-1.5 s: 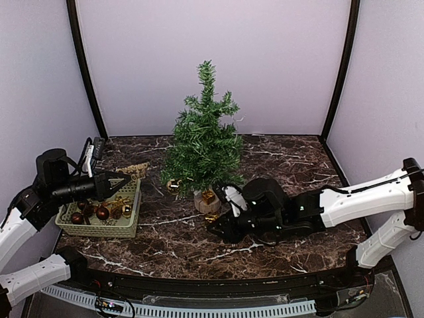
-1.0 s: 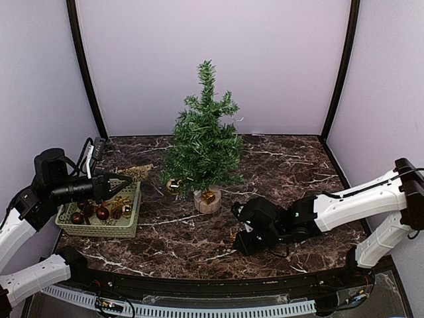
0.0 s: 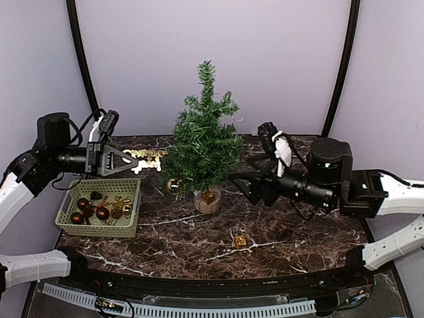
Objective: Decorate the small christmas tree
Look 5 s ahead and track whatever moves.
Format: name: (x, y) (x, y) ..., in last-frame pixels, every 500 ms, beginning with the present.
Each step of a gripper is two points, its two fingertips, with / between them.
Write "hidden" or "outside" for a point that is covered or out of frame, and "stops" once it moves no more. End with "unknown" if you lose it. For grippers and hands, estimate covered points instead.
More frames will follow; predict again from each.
gold glitter lettering ornament: (145, 160) (150, 168) (154, 176) (158, 183) (155, 185) (160, 178) (186, 139) (208, 109) (198, 118) stops
robot's left gripper: (138, 163)/(137, 163) (139, 181)/(139, 180) (145, 189)/(145, 188) (144, 186)/(144, 185) (144, 188)/(144, 188) (146, 193)/(143, 174) (128, 140)/(127, 136) (157, 133)/(160, 137) (178, 122)/(180, 126) (194, 126)/(197, 130) (188, 127)/(195, 132)
robot's right gripper: (230, 177)/(247, 162) (184, 179)/(198, 151) (168, 191)/(176, 165) (172, 196)/(177, 177) (167, 189)/(170, 180) (168, 183)/(168, 183) (204, 140)/(205, 139) (218, 124)/(218, 123) (209, 132)/(209, 131) stops

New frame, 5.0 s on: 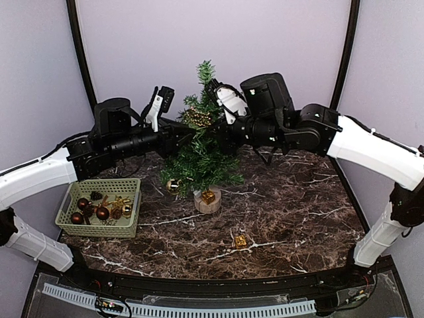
gold glitter lettering ornament: (197, 117) (198, 117) (199, 117) (200, 118) (202, 118) (204, 119) (205, 122) (206, 122) (207, 122) (206, 124) (205, 126)
robot's left gripper: (187, 127)/(195, 132) (173, 118)/(181, 121) (175, 120)/(182, 122) (181, 116)/(184, 117) (187, 115)/(189, 115) (191, 116)/(192, 116) (191, 117)/(192, 118) (192, 117)/(193, 118) (192, 120)/(193, 120) (184, 120)/(188, 121) (165, 124)/(175, 127)
robot's right gripper: (209, 130)/(209, 130) (210, 130)/(210, 130) (210, 130)/(210, 129) (210, 131)/(210, 131) (210, 132)/(211, 132) (211, 133)/(211, 133) (211, 136)/(212, 136) (214, 134)/(215, 134) (214, 135)/(215, 135) (209, 144)/(225, 142) (216, 140)/(236, 136)

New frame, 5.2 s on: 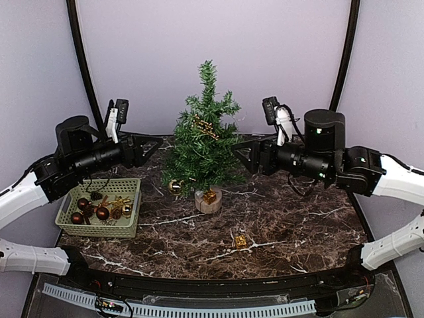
small gold gift box: (240, 241) (240, 241) (240, 241) (240, 240) (246, 228) (250, 208) (235, 201) (232, 201) (237, 209) stops
robot's left gripper: (150, 137)/(162, 140) (144, 185)/(156, 183) (145, 187)/(156, 184) (144, 187)/(156, 184) (143, 188)/(155, 185) (144, 189)/(156, 186) (142, 198)/(156, 194) (146, 206)/(158, 204) stops
robot's right gripper: (232, 147)/(251, 142) (252, 208)/(269, 202) (248, 247)/(264, 238) (245, 253)/(254, 246) (247, 230)/(248, 230) (249, 208)/(249, 208) (229, 197)/(229, 197) (226, 205)/(226, 205) (231, 220)/(241, 217) (241, 218)/(256, 213) (236, 219)/(249, 212)

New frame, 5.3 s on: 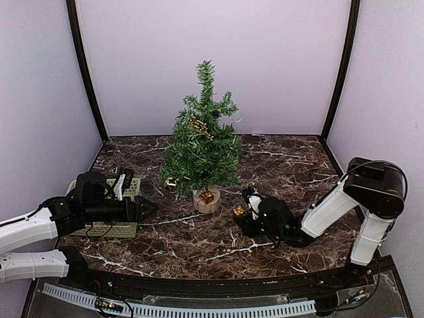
small gold gift box: (238, 211) (237, 208) (237, 208) (237, 204) (235, 195) (227, 190) (220, 188) (217, 188) stops
robot's left gripper: (145, 208)/(158, 207) (145, 209)/(158, 208) (145, 210)/(158, 209) (145, 211)/(159, 210) (145, 211)/(159, 210) (145, 210)/(158, 209) (145, 210)/(158, 209) (144, 211)/(158, 210) (144, 211)/(158, 210) (140, 210)/(154, 208) (115, 194)/(132, 188)
robot's right gripper: (235, 218)/(247, 212) (236, 213)/(244, 209) (232, 214)/(245, 208) (233, 211)/(242, 206) (233, 198)/(239, 195) (223, 193)/(229, 190) (216, 192)/(222, 188) (213, 193)/(220, 189) (214, 195)/(223, 189) (223, 199)/(235, 191) (244, 196)/(260, 190)

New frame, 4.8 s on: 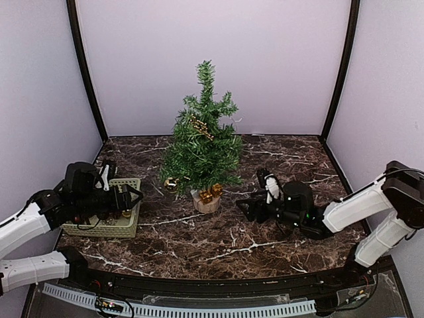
dark red bauble: (102, 213) (102, 213) (102, 213) (102, 214) (102, 214) (103, 215) (96, 193) (102, 169) (121, 148) (155, 127) (162, 99)
robot's left gripper: (125, 200)/(142, 195) (96, 193)/(110, 183) (81, 198)/(92, 186) (90, 206)/(100, 197) (95, 215)/(108, 204) (99, 218)/(109, 210) (92, 190)/(101, 182) (97, 165)/(104, 160) (126, 145)/(130, 143) (160, 126)/(163, 125) (167, 96)/(168, 95)
robot's right gripper: (237, 202)/(252, 195) (263, 176)/(282, 174) (269, 176)/(288, 174) (271, 176)/(289, 175) (270, 177)/(288, 176) (271, 176)/(290, 175) (274, 170)/(292, 169) (269, 165)/(283, 161) (262, 162)/(275, 157) (258, 165)/(271, 159) (257, 164)/(270, 159)

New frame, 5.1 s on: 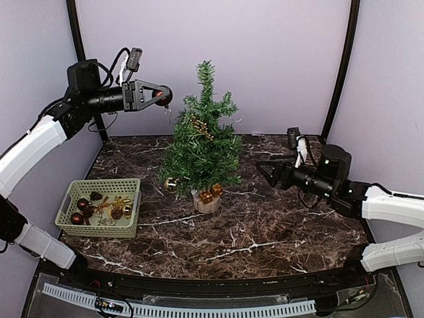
dark red bauble: (162, 95) (173, 80) (181, 81) (186, 87) (189, 90) (182, 83) (169, 96) (160, 124) (160, 141) (165, 141) (170, 138)
robot's left gripper: (168, 93)/(169, 93) (179, 78)/(179, 77) (187, 79)/(187, 78) (192, 86)/(192, 85) (195, 88)/(195, 87) (191, 81)/(191, 81) (173, 88)/(172, 91) (167, 125)/(164, 125) (171, 141)/(166, 141) (171, 143)/(167, 142) (172, 147)/(166, 148)
robot's right gripper: (256, 164)/(270, 159) (256, 164)/(270, 159) (256, 164)/(270, 159) (257, 164)/(270, 159) (258, 162)/(271, 157) (253, 142)/(267, 135) (212, 120)/(226, 102) (167, 151)/(184, 121) (156, 156)/(169, 131) (154, 155)/(165, 134) (158, 151)/(170, 132)

